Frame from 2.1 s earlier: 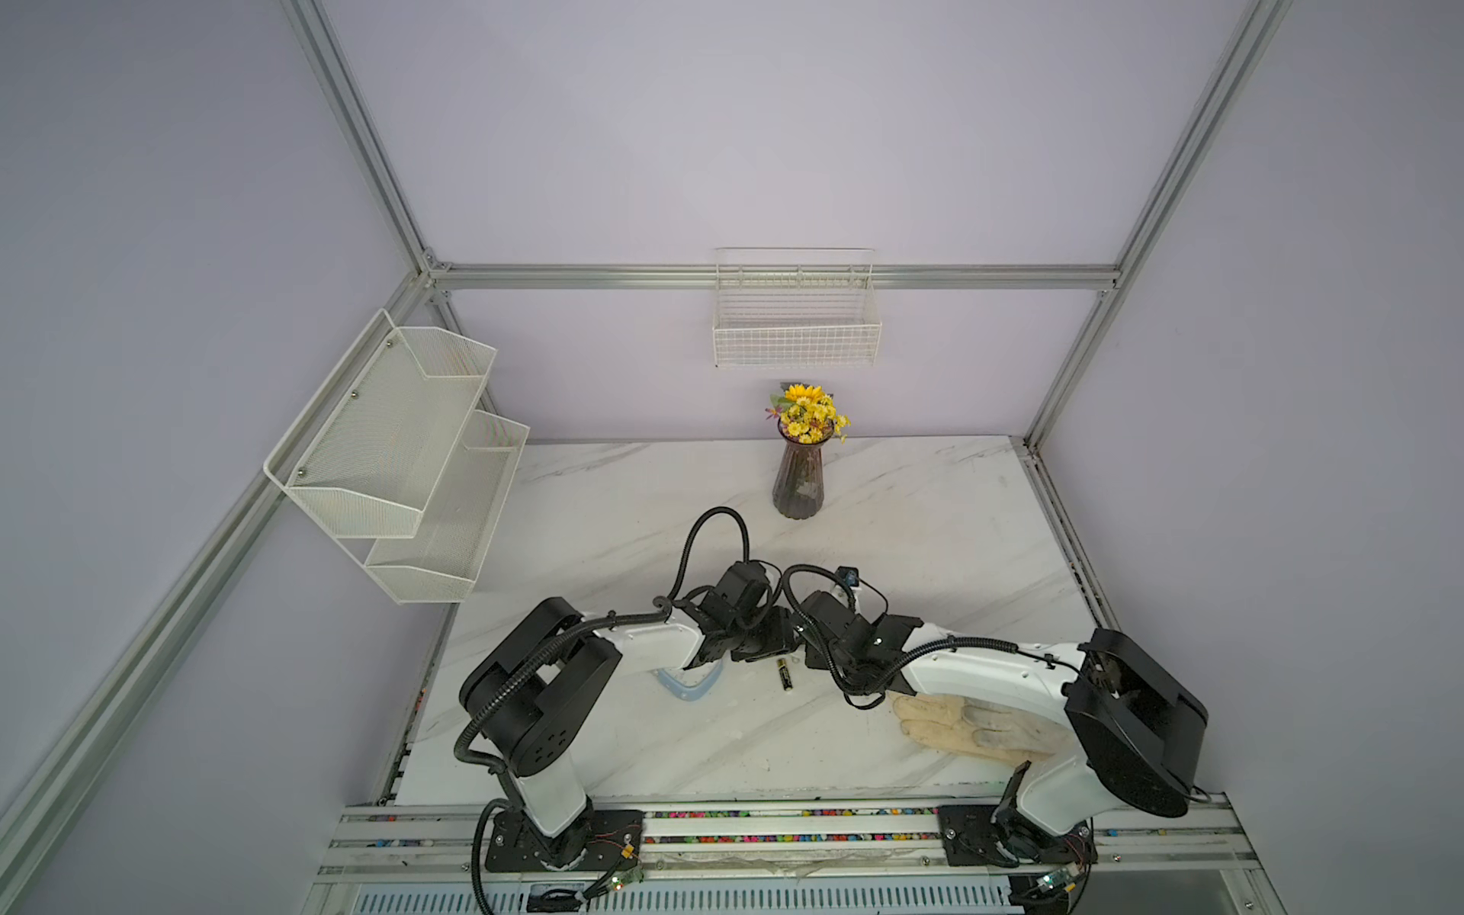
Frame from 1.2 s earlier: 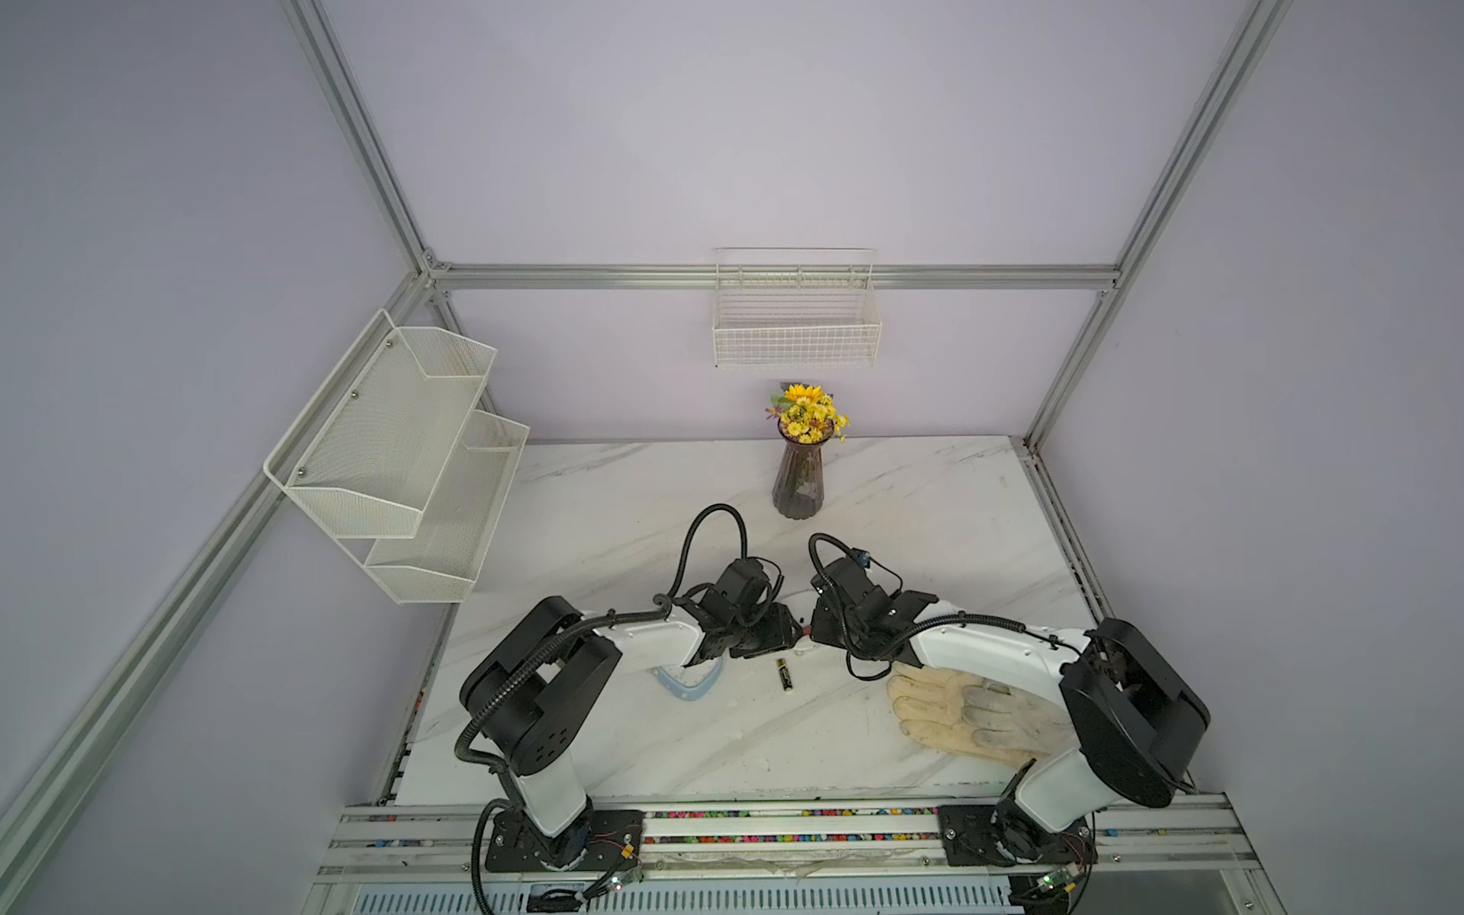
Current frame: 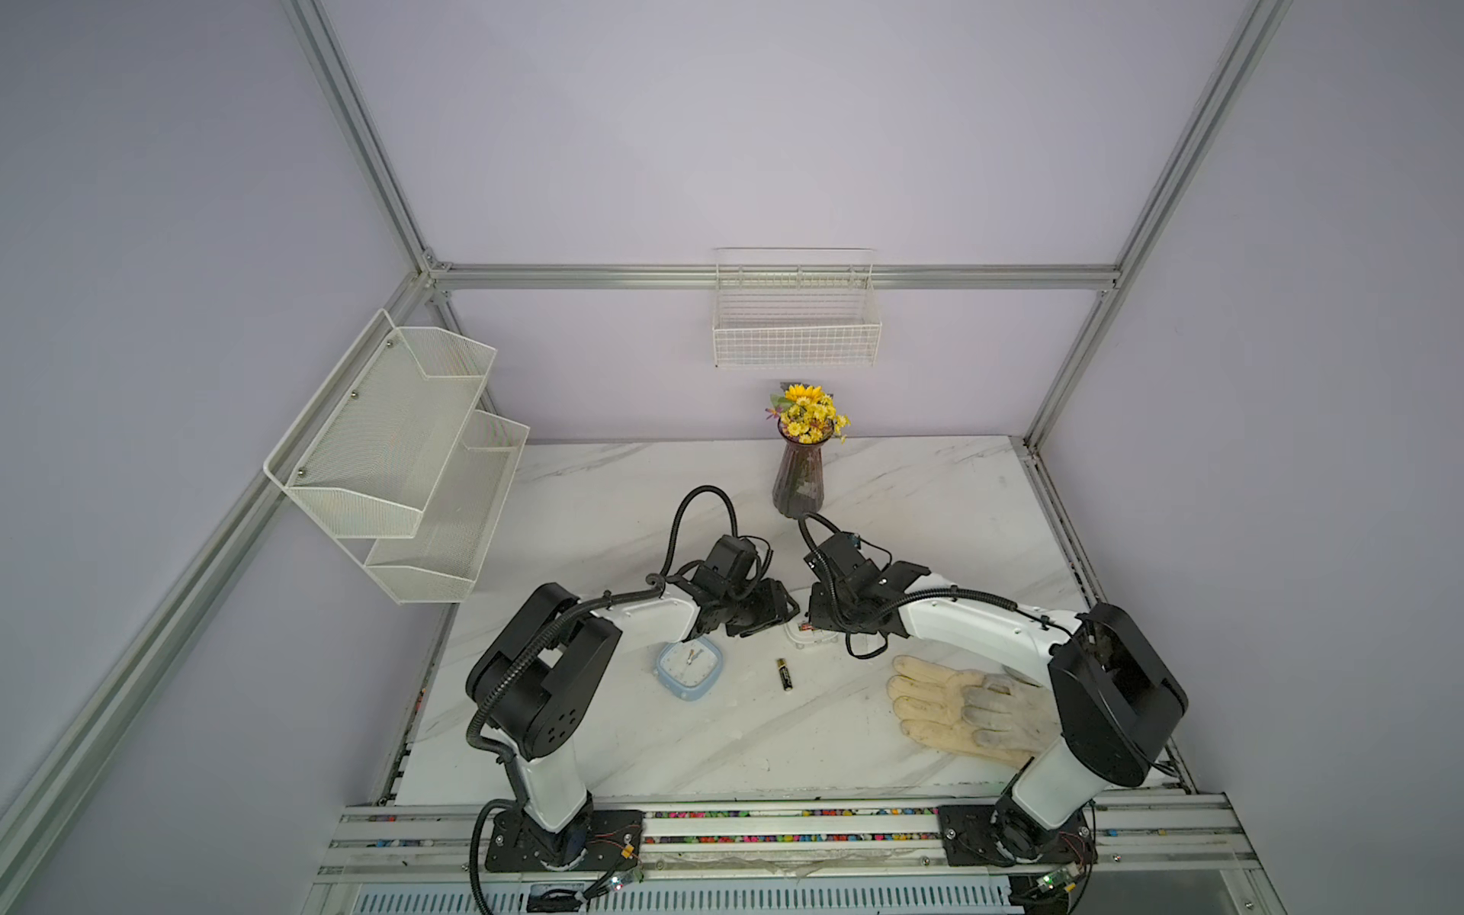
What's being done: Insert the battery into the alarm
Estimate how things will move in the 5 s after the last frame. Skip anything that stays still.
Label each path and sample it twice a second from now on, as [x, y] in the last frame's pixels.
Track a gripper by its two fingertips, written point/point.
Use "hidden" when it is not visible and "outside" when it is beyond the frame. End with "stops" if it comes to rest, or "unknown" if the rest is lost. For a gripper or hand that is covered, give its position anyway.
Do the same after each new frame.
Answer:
left gripper: [794, 599]/[798, 613] [795, 603]/[800, 617] [797, 607]/[801, 621] [798, 611]/[803, 624] [800, 608]/[804, 623] [802, 603]/[807, 617] [805, 591]/[809, 604] [807, 578]/[812, 591] [809, 565]/[814, 577] [807, 568]/[811, 580] [803, 575]/[806, 588]

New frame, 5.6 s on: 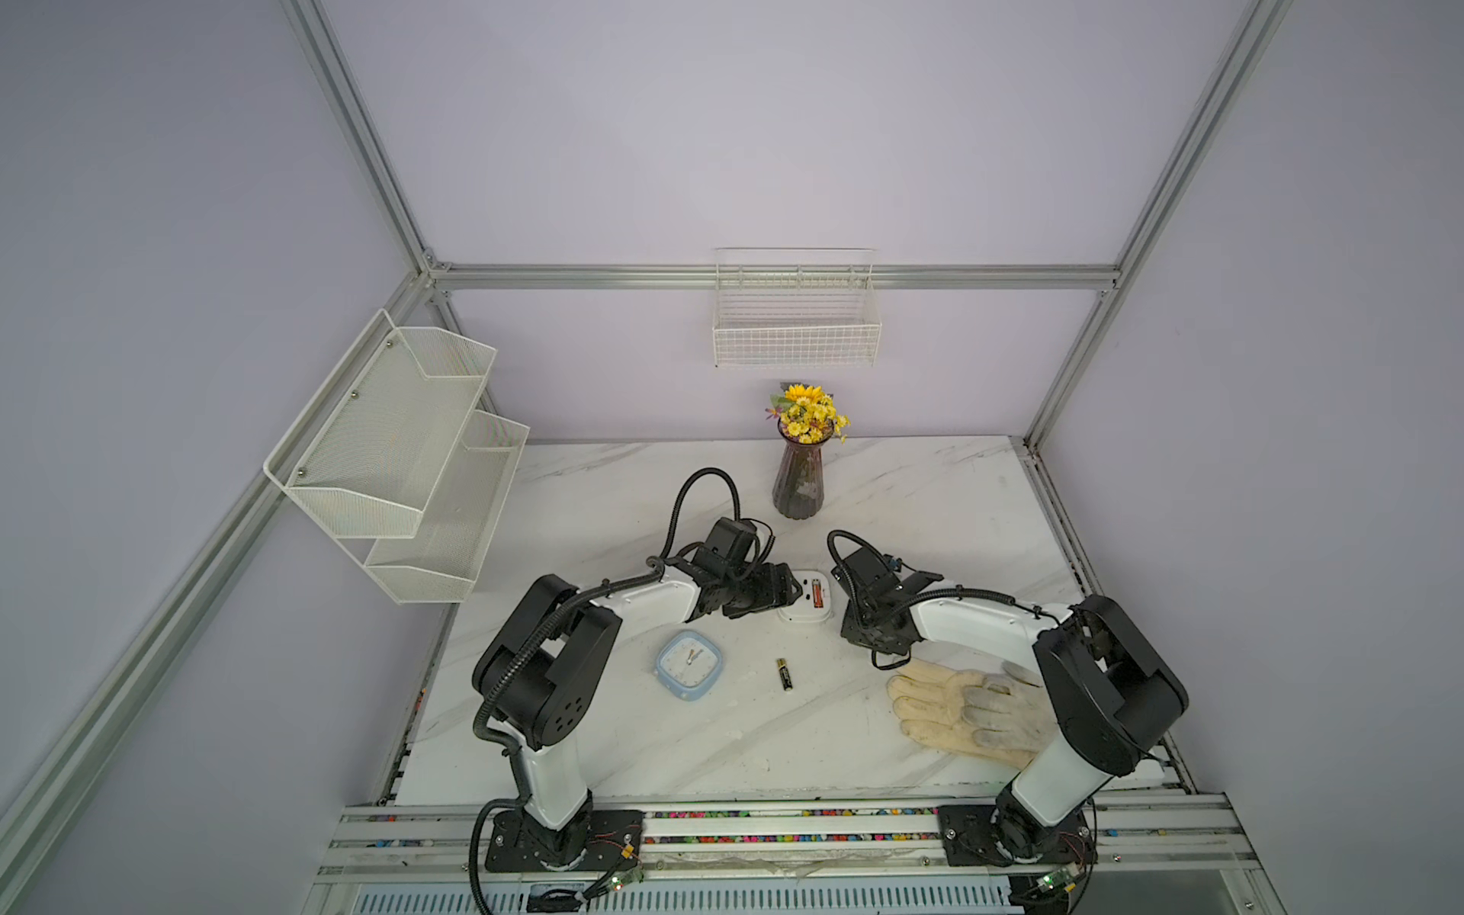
white battery cover: [842, 640] [842, 640] [841, 640] [839, 627] [837, 596] [835, 561] [833, 540] stops
left gripper: [798, 583]/[801, 597] [798, 583]/[798, 597] [795, 581]/[796, 596] [797, 574]/[797, 588] [806, 566]/[802, 578] [818, 564]/[810, 577] [827, 562]/[818, 578] [835, 559]/[827, 573] [838, 555]/[832, 565] [834, 551]/[830, 559] [827, 545]/[826, 550]
right gripper: [839, 631]/[849, 643] [844, 638]/[851, 647] [843, 638]/[847, 646] [841, 625]/[843, 630] [839, 592]/[842, 596] [838, 558]/[840, 562] [835, 537]/[837, 542] stops

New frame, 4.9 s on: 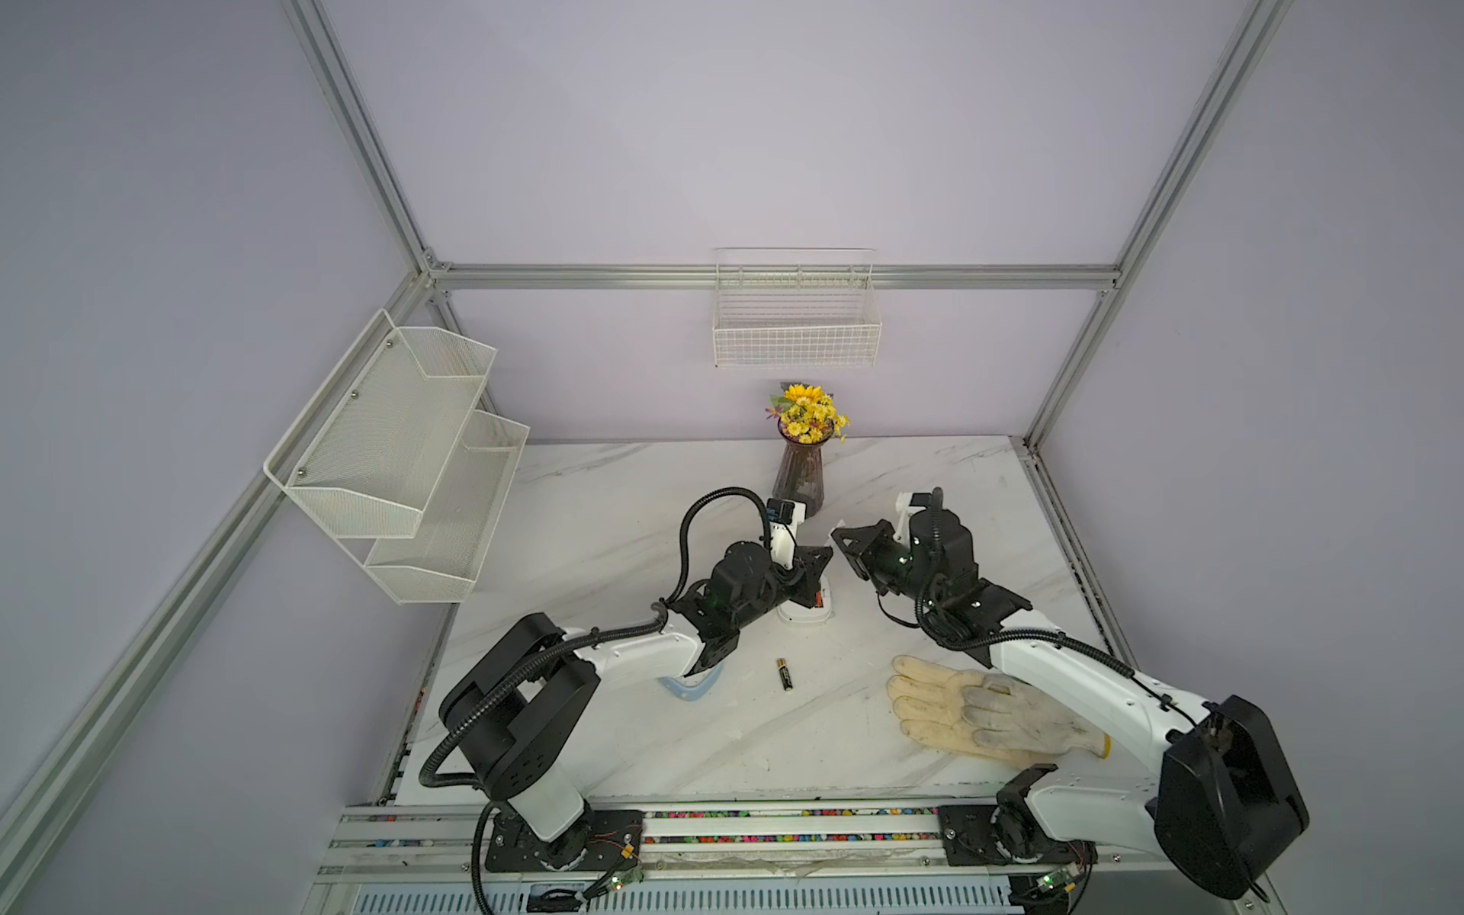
white battery cover: [828, 538] [817, 525] [805, 513] [809, 516] [814, 526] [813, 530] [823, 545] [823, 579] [820, 592] stops
left gripper: [833, 549]/[830, 554] [813, 534]/[814, 540] [793, 520]/[797, 527] [796, 522]/[798, 529] [802, 529]/[806, 538] [797, 523]/[822, 558] [790, 544]/[808, 591] [796, 565]/[780, 605] [798, 576]/[787, 603] stops
right gripper: [830, 531]/[835, 542] [829, 520]/[834, 534] [828, 510]/[833, 526] [820, 513]/[826, 527] [823, 516]/[826, 524] [822, 519]/[824, 524] [831, 532]/[833, 537] [827, 567]/[829, 572] [823, 576]/[825, 581] [823, 572]/[827, 579] [826, 563]/[833, 577]

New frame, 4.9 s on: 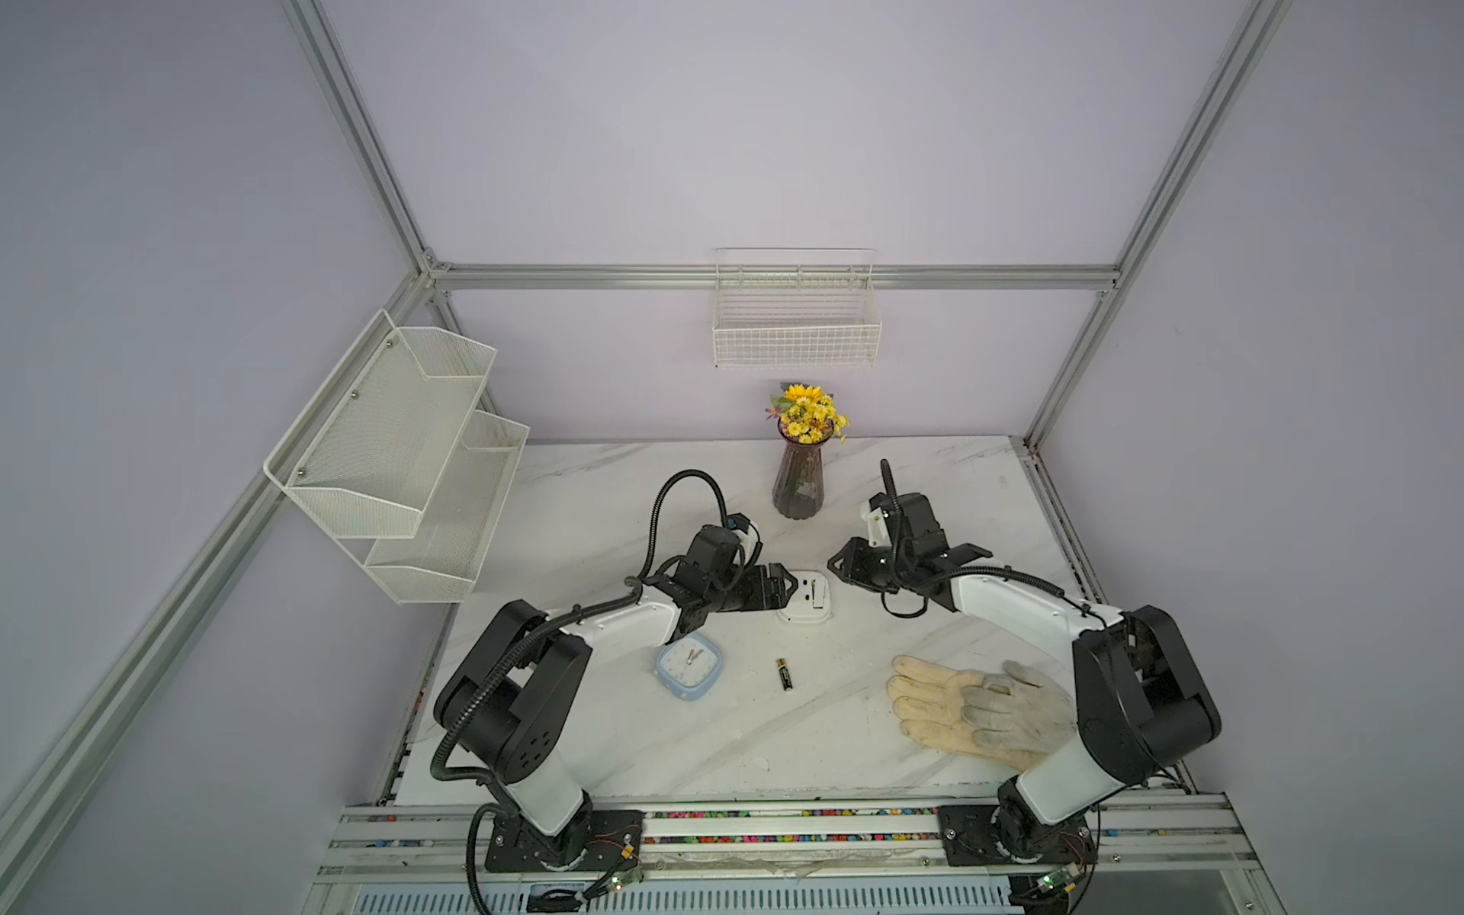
right gripper: [828, 560]/[835, 574] [818, 581]/[823, 594] stops

